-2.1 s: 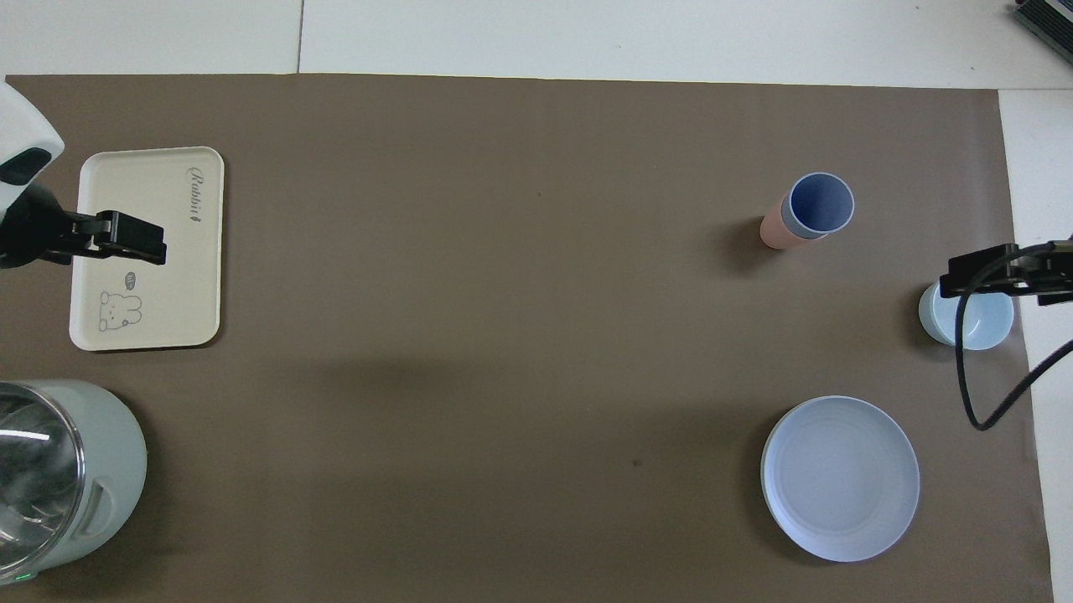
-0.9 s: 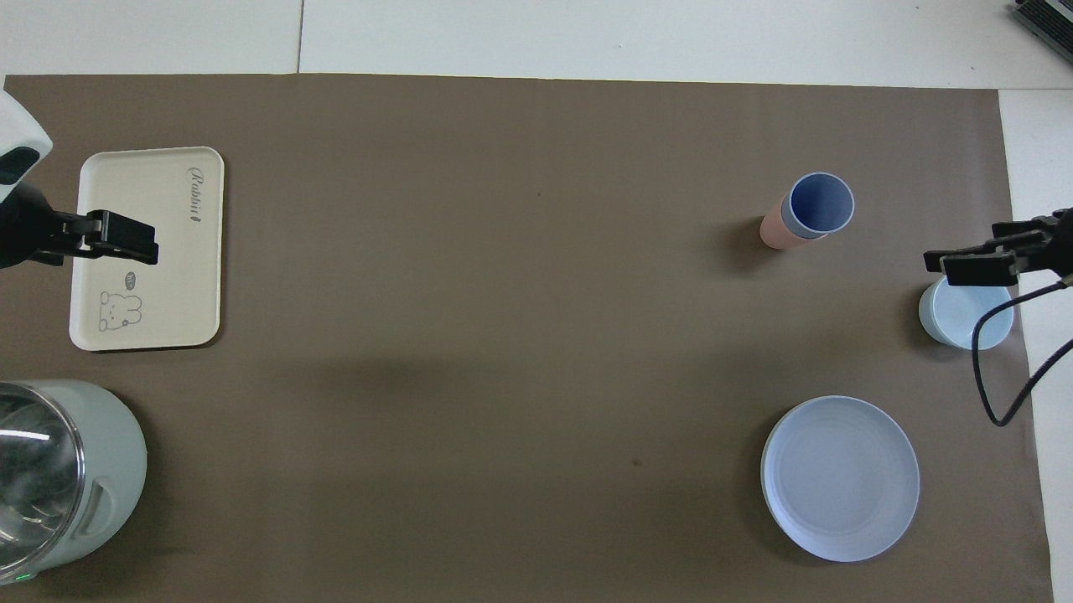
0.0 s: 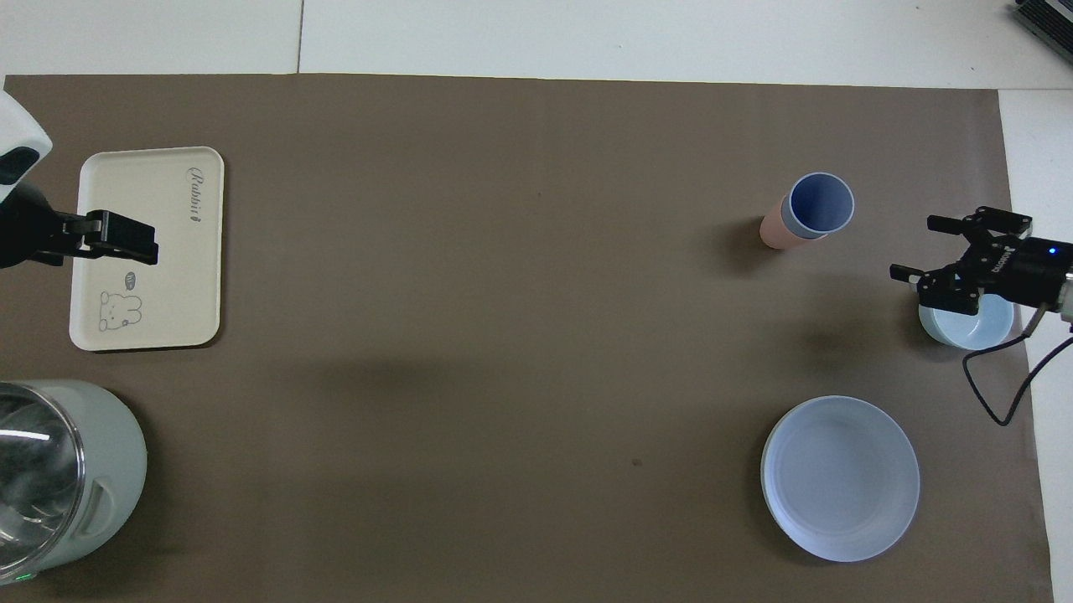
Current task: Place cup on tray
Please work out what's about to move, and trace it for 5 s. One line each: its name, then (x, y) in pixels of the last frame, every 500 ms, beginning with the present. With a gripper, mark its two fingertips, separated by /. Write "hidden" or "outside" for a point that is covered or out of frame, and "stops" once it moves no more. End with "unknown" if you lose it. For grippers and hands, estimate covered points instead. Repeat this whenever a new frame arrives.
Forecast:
blue cup: (811, 209) (811, 209) (809, 207) (805, 203) (799, 203) (802, 194) (795, 177) (733, 188) (639, 219) (629, 229) (629, 232)
pink cup: (796, 219) (796, 219) (794, 218) (788, 216) (784, 214) (787, 207) (787, 199) (742, 212) (669, 238) (660, 246) (661, 248)
robot's left gripper: (151, 254)/(61, 257) (151, 254)/(61, 257) (151, 254)/(61, 257) (159, 255)/(69, 256) (162, 265)/(73, 265) (170, 267)/(83, 268) (222, 261)/(140, 260) (360, 224)/(302, 247) (517, 200)/(475, 231) (590, 215)/(547, 244) (609, 244)/(590, 255)
robot's right gripper: (900, 220)/(868, 263) (854, 211)/(826, 253) (824, 198)/(795, 240) (814, 196)/(785, 238) (795, 191)/(767, 230) (795, 182)/(766, 221) (815, 165)/(784, 209) (739, 173)/(705, 223) (662, 206)/(625, 262) (656, 215)/(623, 273) (657, 217)/(625, 275)

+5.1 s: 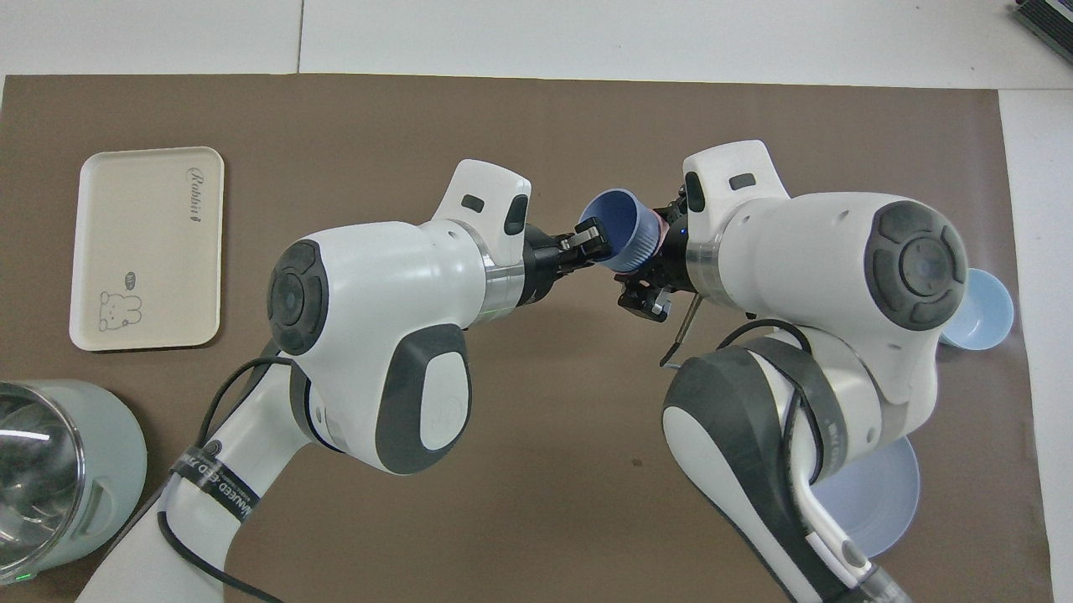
blue cup: (629, 233) (632, 231) (582, 189) (304, 155) (107, 182) (80, 206) (95, 216) (99, 213) (104, 215) (115, 216) (114, 216)
pink cup: (661, 248) (662, 246) (659, 243) (722, 213) (785, 180) (796, 194) (794, 208) (791, 218) stops
robot's left gripper: (603, 245)/(595, 249) (602, 240)/(597, 243) (480, 167)/(475, 171) (271, 135)/(267, 138) (71, 175)/(66, 176) (49, 213)/(44, 214) (66, 219)/(61, 220) (70, 215)/(65, 216) (84, 214)/(52, 218) (95, 199)/(33, 204) (102, 185)/(47, 189)
robot's right gripper: (657, 220)/(625, 278) (659, 217)/(626, 275) (665, 213)/(632, 271) (745, 159)/(698, 204) (795, 154)/(756, 193) (822, 177)/(793, 219) (801, 185)/(773, 225) (803, 194)/(773, 239) (815, 184)/(785, 232) (894, 169)/(861, 221) (933, 192)/(881, 237)

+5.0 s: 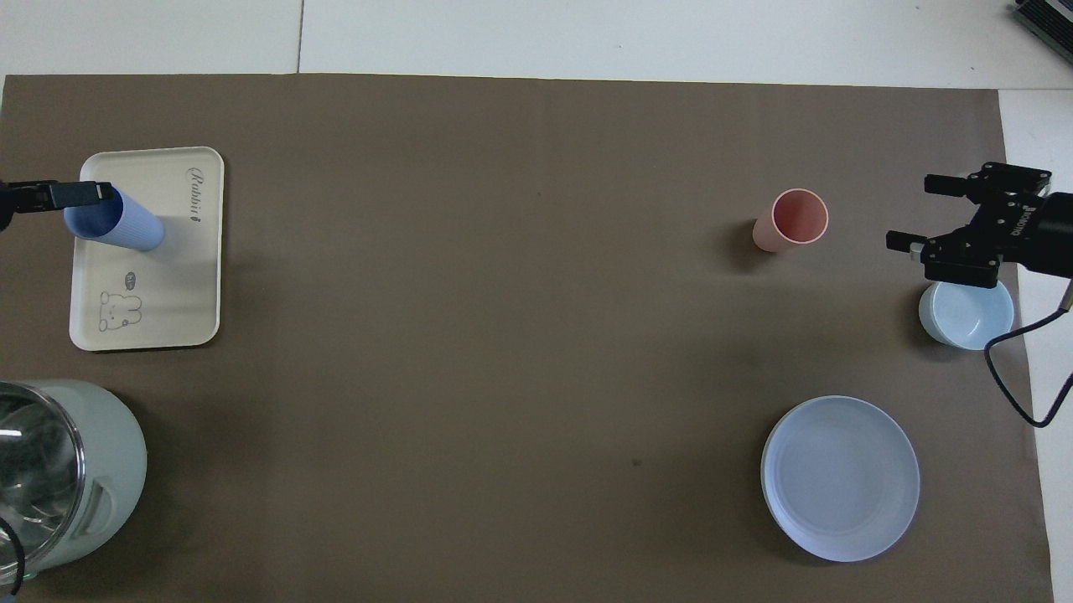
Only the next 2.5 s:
robot's left gripper: (101, 185)/(45, 189) (147, 217)/(83, 220) (172, 238)/(83, 224) (169, 227)/(80, 223) (167, 279)/(77, 275) (154, 267)/(60, 265)
robot's right gripper: (934, 190)/(885, 236) (934, 233)/(860, 249) (955, 292)/(870, 282) (1050, 309)/(952, 296) outside/(974, 309) (1071, 315)/(972, 310)

